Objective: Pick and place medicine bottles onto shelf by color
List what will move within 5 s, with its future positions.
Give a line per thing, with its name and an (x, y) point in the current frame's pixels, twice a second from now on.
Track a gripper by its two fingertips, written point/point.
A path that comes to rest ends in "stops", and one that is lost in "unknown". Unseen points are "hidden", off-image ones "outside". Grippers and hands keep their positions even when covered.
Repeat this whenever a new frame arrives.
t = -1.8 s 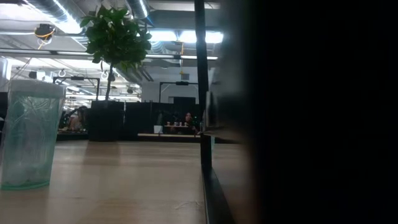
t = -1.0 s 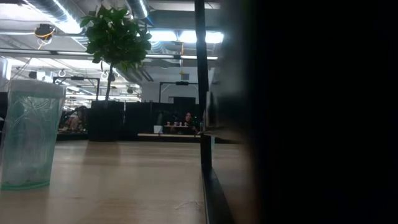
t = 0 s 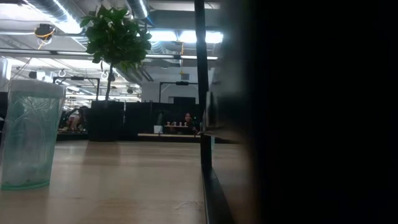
robot's left gripper: outside outside outside outside outside outside outside (152, 7)/outside stops
robot's right gripper: outside outside outside (244, 8)/(240, 22) (227, 42)/(225, 49) (228, 44)/(226, 50) (229, 42)/(227, 50) (230, 60)/(223, 65) (221, 62)/(217, 65) (220, 62)/(217, 67) (219, 65)/(215, 69)

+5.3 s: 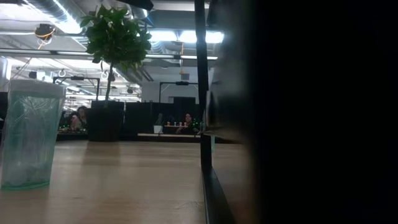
robot's left gripper: (153, 8)/outside (153, 8)/outside (153, 8)/outside (153, 8)/outside (153, 8)/outside (153, 8)/outside (154, 9)/outside outside outside outside outside
robot's right gripper: (223, 75)/(218, 76) (216, 106)/(211, 105) (211, 122)/(205, 121) (208, 120)/(204, 121) (209, 119)/(207, 119) (225, 76)/(222, 78) (248, 27)/(242, 34) outside outside outside outside

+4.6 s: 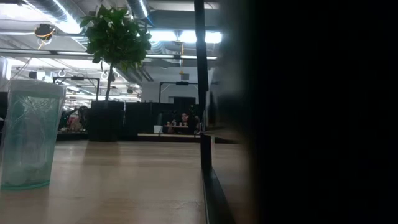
robot's right gripper: outside outside outside outside outside outside outside outside outside outside (290, 32)/(289, 34)

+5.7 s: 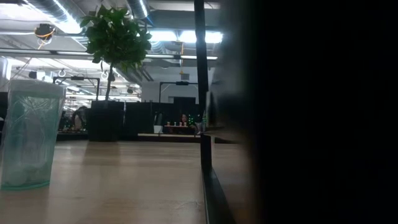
robot's left gripper: outside outside outside outside/(1, 40) outside/(1, 89) outside (11, 124)/(23, 134) (1, 126)/(19, 136) (6, 136)/(30, 146) (23, 143)/(44, 150) (35, 139)/(54, 146)
robot's right gripper: (289, 41)/(284, 45) (282, 37)/(278, 42) (278, 35)/(275, 40) (274, 33)/(271, 39) (274, 33)/(271, 38) (274, 32)/(271, 38) (270, 30)/(268, 36) (267, 28)/(266, 35) stops

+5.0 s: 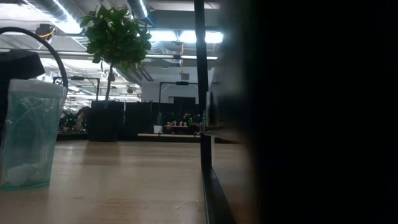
pink medicine bottle: hidden hidden hidden (61, 108) (87, 90) (131, 61) (164, 60) (172, 60) stops
robot's left gripper: (35, 139)/(54, 146) (37, 139)/(52, 145) (49, 137)/(55, 139) (64, 128)/(70, 129) (90, 95)/(94, 96) (139, 72)/(142, 72) (178, 76)/(179, 74) (180, 79)/(179, 77) (185, 73)/(184, 72) stops
robot's right gripper: (265, 29)/(264, 36) (260, 33)/(261, 39) (260, 34)/(261, 40) (261, 35)/(261, 40) (266, 31)/(264, 36) (275, 14)/(272, 21) (282, 11)/(275, 19) outside (202, 21)/(197, 26) (184, 34)/(180, 35) (177, 39)/(173, 40)

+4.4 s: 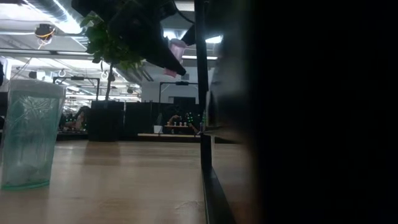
robot's right gripper: (187, 35)/(182, 36) (178, 35)/(174, 37) (176, 44)/(172, 45) stops

